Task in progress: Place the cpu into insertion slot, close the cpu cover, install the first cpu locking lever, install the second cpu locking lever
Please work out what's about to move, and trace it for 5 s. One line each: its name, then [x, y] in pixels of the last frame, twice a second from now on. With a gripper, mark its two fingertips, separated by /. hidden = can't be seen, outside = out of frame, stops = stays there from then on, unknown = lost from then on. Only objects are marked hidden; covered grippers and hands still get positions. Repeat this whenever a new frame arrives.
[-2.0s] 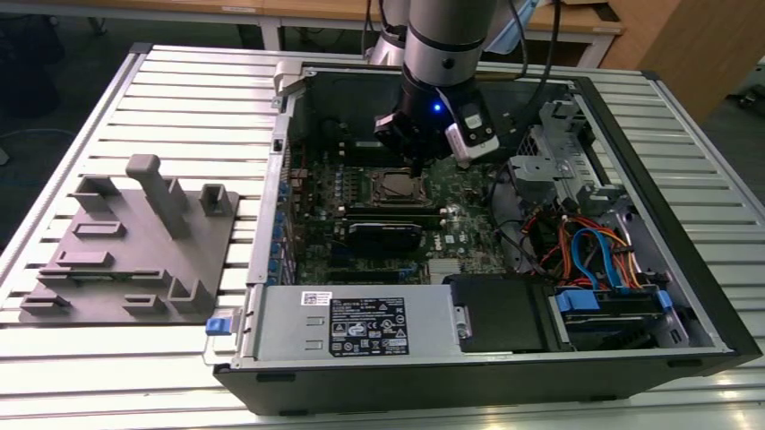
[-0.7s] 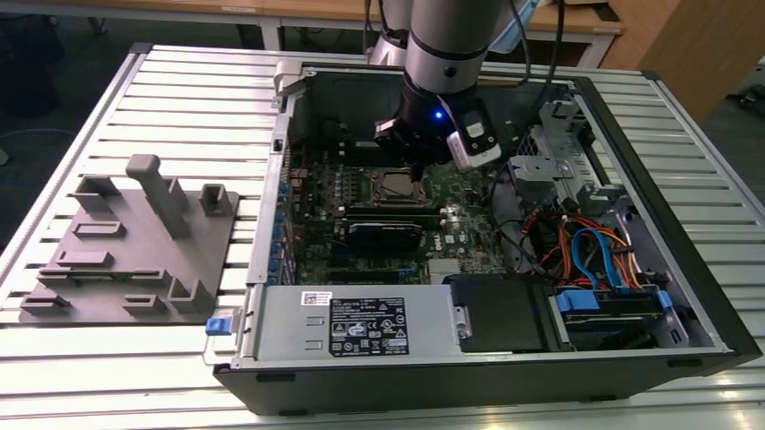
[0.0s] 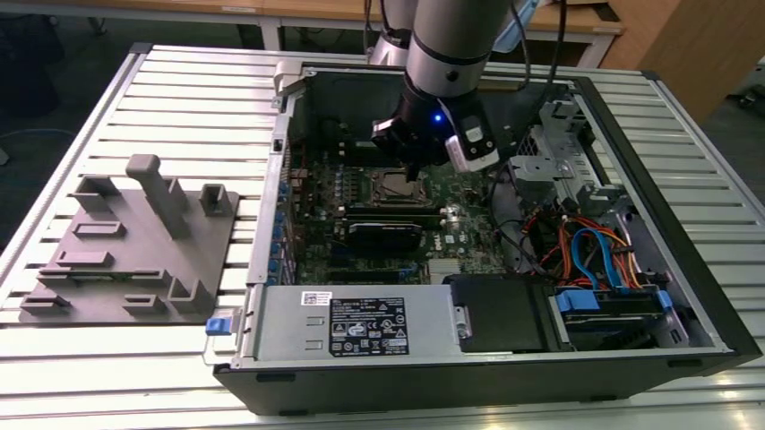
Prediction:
metal cpu locking lever: [414, 186] [412, 187] [410, 188] [408, 190] [405, 192] [403, 193] [401, 195] [398, 197] stops
gripper: [410, 184]/[409, 184] [407, 186]/[407, 186] [403, 189]/[402, 189] [400, 192]/[399, 192] [396, 195]/[396, 195] [389, 199]/[389, 199] [387, 202]/[387, 202] [382, 202]/[382, 202] [377, 203]/[377, 203] stops

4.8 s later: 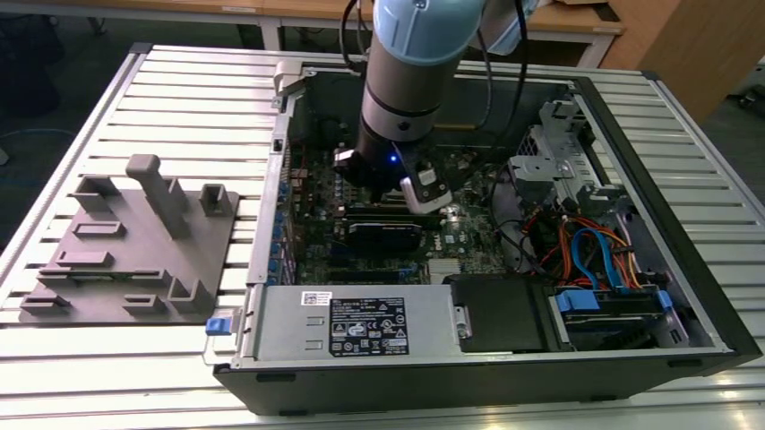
gripper: [375, 205]/[375, 205] [374, 207]/[374, 207] [374, 208]/[374, 208] [373, 209]/[373, 209] [373, 209]/[373, 209] [373, 209]/[373, 209] [371, 209]/[371, 209] [371, 207]/[371, 207] [372, 204]/[371, 204] [372, 195]/[372, 195] [373, 188]/[373, 188]

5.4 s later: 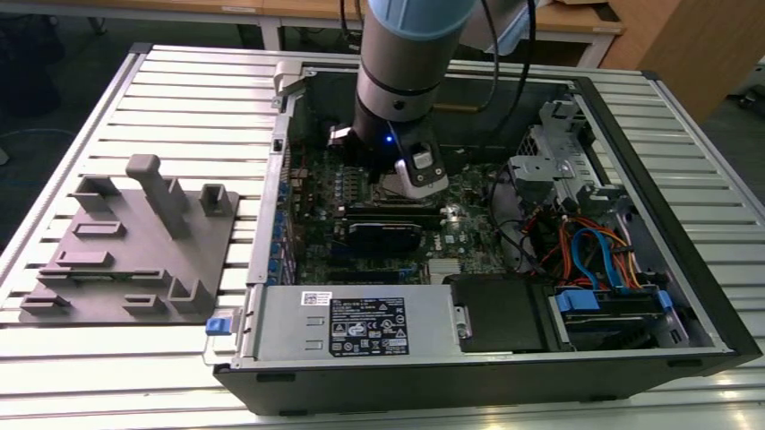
gripper: [375, 186]/[375, 186] [385, 186]/[385, 186] [386, 188]/[386, 188] [387, 191]/[387, 191] [387, 194]/[387, 194] [384, 199]/[384, 198] [381, 201]/[381, 201] stops

